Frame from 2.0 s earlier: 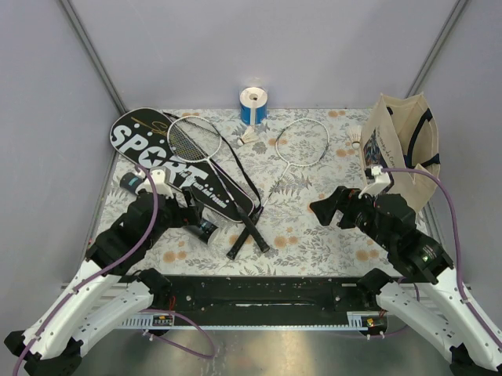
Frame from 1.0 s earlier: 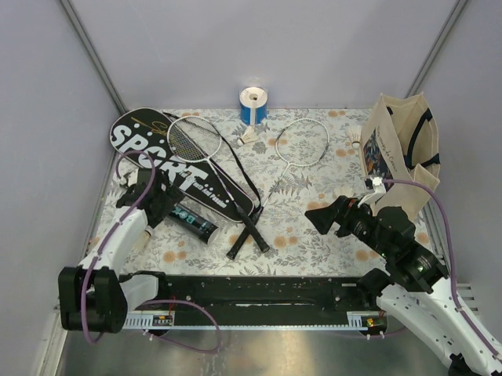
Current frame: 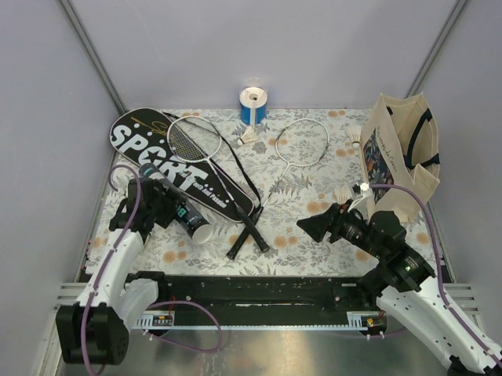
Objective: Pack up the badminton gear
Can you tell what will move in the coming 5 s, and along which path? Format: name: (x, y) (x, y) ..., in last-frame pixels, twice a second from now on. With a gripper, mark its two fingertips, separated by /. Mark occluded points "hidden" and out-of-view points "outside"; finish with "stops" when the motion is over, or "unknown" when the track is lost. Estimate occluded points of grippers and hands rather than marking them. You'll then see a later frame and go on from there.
black shuttlecock tube: (176, 203) (180, 211) (173, 218) (170, 219) (173, 220) (170, 219) (162, 217) (166, 213) (170, 209) (174, 209) (179, 211)
translucent round tube lid: (203, 234) (202, 245) (206, 241) (203, 240) (212, 240) (231, 235) (252, 221) (270, 226) (289, 231) (294, 233) (294, 233)
robot's left gripper: (176, 213)/(186, 196) (181, 220)/(187, 202) (177, 227)/(180, 208) (176, 228)/(179, 208) (179, 230)/(181, 210) (174, 228)/(178, 208) (165, 226)/(170, 207) (166, 206)/(171, 188) (172, 215)/(181, 198) (174, 220)/(187, 207) (178, 221)/(192, 211)
robot's right gripper: (297, 221)/(309, 218) (267, 223)/(277, 219) (215, 231)/(226, 223) (208, 232)/(216, 226) (220, 230)/(220, 230) (240, 229)/(240, 229) (265, 218)/(265, 218) (301, 224)/(301, 224) (302, 226)/(313, 225) (314, 192)/(333, 187) (326, 184)/(342, 179)

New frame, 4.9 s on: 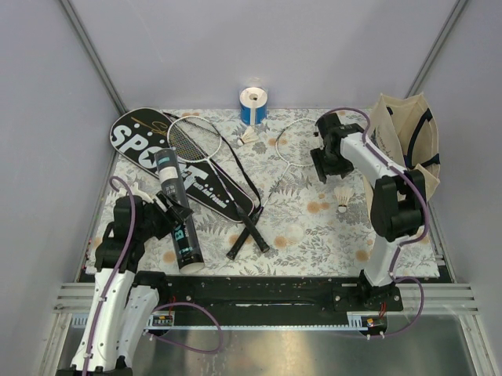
black shuttlecock tube: (179, 211) (180, 211) (180, 212) (177, 214) (183, 211) (174, 212) (172, 212) (168, 211) (167, 211) stops
white feather shuttlecock: (343, 199) (343, 199) (343, 200) (338, 199) (312, 187) (270, 193) (233, 202) (218, 210) (211, 215) (204, 218) (203, 222)
robot's left gripper: (177, 221)/(191, 210) (178, 221)/(192, 211) (177, 222)/(191, 212) (174, 224)/(187, 212) (184, 221)/(191, 201) (178, 224)/(179, 202) stops
robot's right gripper: (325, 182)/(342, 177) (329, 187)/(345, 182) (334, 190)/(338, 189) (335, 190)/(335, 190) (317, 180)/(317, 180) (278, 195)/(278, 195) (231, 214)/(231, 214) (213, 225)/(213, 225) (209, 227)/(209, 227) (202, 232)/(208, 222) (209, 222)/(223, 204)

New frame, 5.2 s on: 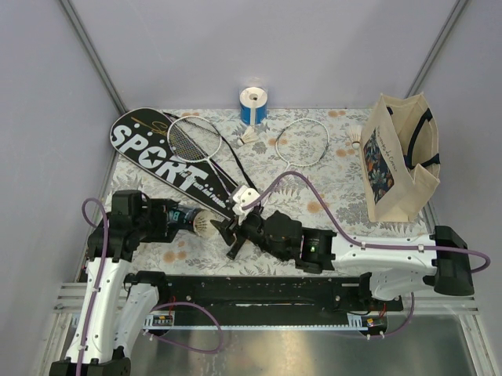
black shuttlecock tube: (165, 215) (164, 208) (159, 186) (156, 169) (161, 171) (165, 167) (168, 165) (168, 162) (161, 161) (156, 166) (149, 170)
white feather shuttlecock: (203, 223) (200, 218) (200, 212) hidden hidden hidden hidden hidden hidden hidden hidden
robot's left gripper: (179, 225)/(178, 203) (178, 224)/(177, 202) (169, 193)/(169, 171) (165, 179)/(165, 159) (170, 179)/(170, 160) (173, 174)/(173, 155) (176, 172)/(175, 152) (177, 170)/(177, 150) (168, 171)/(169, 151) (164, 175)/(165, 155) (158, 182)/(160, 162)
robot's right gripper: (211, 220)/(225, 204) (199, 219)/(213, 203) (221, 221)/(235, 208) (195, 229)/(211, 221) (149, 234)/(165, 225) (146, 240)/(161, 227) (150, 230)/(155, 212) (138, 218)/(145, 205) (135, 235)/(149, 228) (145, 240)/(151, 237) (173, 239)/(173, 239)

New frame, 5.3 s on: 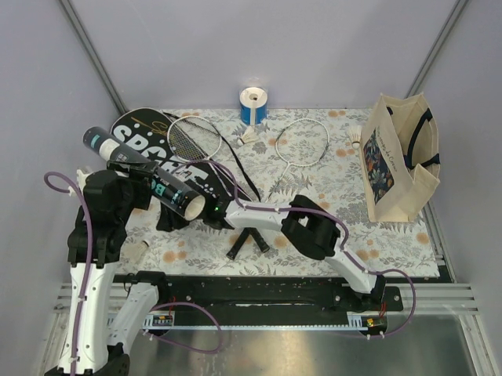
black shuttlecock tube: (144, 173) (141, 169) (144, 171) (143, 174) (142, 175) (141, 175) (138, 175) (138, 177) (139, 178) (131, 175) (126, 175)
white feather shuttlecock: (137, 250) (138, 251) (138, 251) (138, 251) (138, 251) (138, 251) (143, 257) (163, 265) (183, 270) stops
robot's left gripper: (152, 183)/(154, 162) (150, 178)/(151, 157) (153, 180)/(153, 158) (151, 182)/(152, 161) (150, 184)/(150, 162) (150, 183)/(150, 162) (148, 183)/(147, 161) (146, 185)/(145, 163) (147, 186)/(146, 164) (144, 187)/(145, 165) (137, 183)/(136, 162)
robot's right gripper: (158, 228)/(164, 225) (126, 220)/(134, 221) (126, 240)/(135, 241) (147, 255)/(155, 255) (171, 254)/(177, 252) (119, 219)/(130, 220) (131, 239)/(143, 242) (164, 256)/(173, 255) (195, 255)/(198, 254) (201, 244)/(208, 241) (179, 263)/(191, 254)

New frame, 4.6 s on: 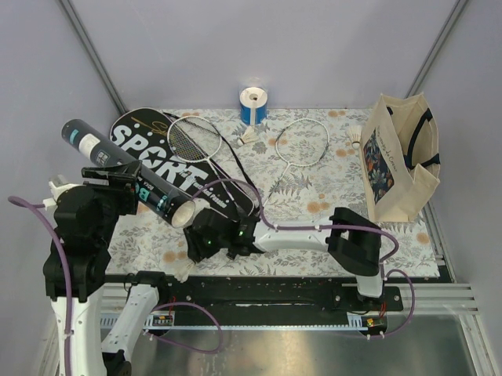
black shuttlecock tube: (128, 173) (125, 175) (127, 177) (132, 180) (139, 182) (158, 192) (160, 201) (153, 202) (157, 205) (161, 207) (155, 204)
white feather shuttlecock: (185, 271) (184, 272) hidden hidden hidden (245, 236) (215, 237) (201, 233) (199, 234) hidden hidden
robot's left gripper: (139, 182)/(138, 160) (137, 183)/(136, 162) (139, 186)/(138, 165) (143, 188)/(142, 167) (147, 190)/(150, 169) (165, 204)/(168, 184) (167, 210)/(169, 189) (158, 213)/(160, 192) (166, 215)/(167, 194) (168, 216)/(168, 195) (161, 213)/(162, 192)
robot's right gripper: (190, 254)/(198, 249) (175, 266)/(188, 256) (179, 271)/(192, 260) (198, 256)/(199, 256) (224, 226)/(224, 226) (248, 234)/(248, 234) (215, 230)/(215, 230) (207, 225)/(207, 225) (199, 222)/(207, 216) (185, 223)/(200, 211) (232, 200)/(250, 187)

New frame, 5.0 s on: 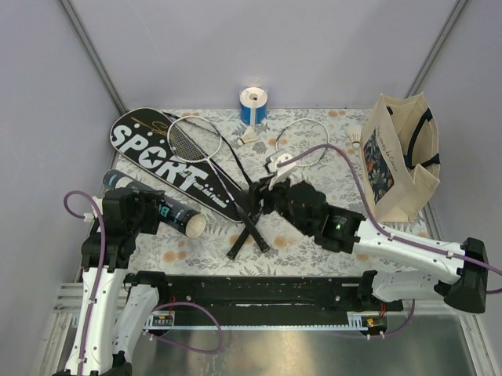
black shuttlecock tube: (155, 204) (155, 206) (163, 209) (162, 209) (157, 206) (149, 199) (150, 193) (155, 194) (156, 197) stops
white feather shuttlecock: (248, 137) (248, 137) (248, 137) (248, 137) (248, 138) (250, 132) (245, 152) (232, 188) (218, 200) (204, 201) (200, 203)
robot's left gripper: (160, 213)/(162, 192) (159, 216)/(165, 197) (164, 219)/(172, 200) (163, 219)/(171, 200) (162, 219)/(169, 199) (151, 208)/(156, 187) (152, 204)/(156, 182) (161, 208)/(163, 186) (163, 212)/(164, 190) (164, 212)/(165, 190) (167, 214)/(168, 192)
robot's right gripper: (241, 192)/(258, 180) (269, 142)/(285, 135) (253, 120)/(266, 122) (249, 120)/(257, 125) (251, 135)/(256, 139) (254, 134)/(254, 134) (266, 147)/(266, 147) (244, 198)/(244, 198) (218, 210)/(218, 210) (210, 214)/(215, 207) (210, 203)/(217, 197)

